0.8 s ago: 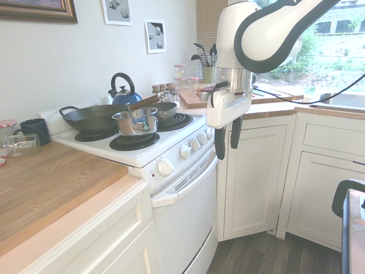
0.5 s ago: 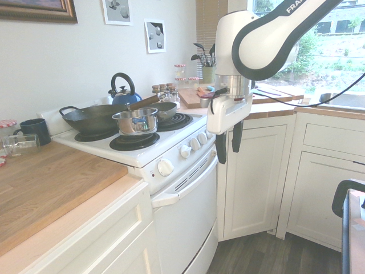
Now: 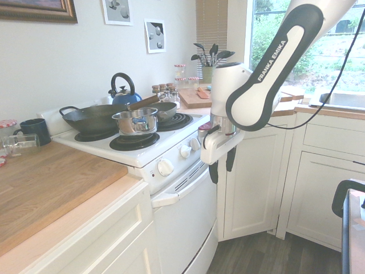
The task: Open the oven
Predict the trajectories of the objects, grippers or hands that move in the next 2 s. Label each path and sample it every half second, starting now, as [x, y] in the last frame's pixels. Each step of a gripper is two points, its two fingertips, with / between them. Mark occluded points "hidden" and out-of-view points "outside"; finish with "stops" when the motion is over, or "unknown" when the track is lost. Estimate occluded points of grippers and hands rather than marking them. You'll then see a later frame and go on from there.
white oven door: [187, 215] [187, 215] [187, 215] [193, 217] [201, 221]
white robot gripper with black fingers: [215, 183]/[229, 171] [196, 183]/[209, 171] [186, 184]/[199, 173] [202, 190]/[214, 179] [224, 196]/[233, 185]

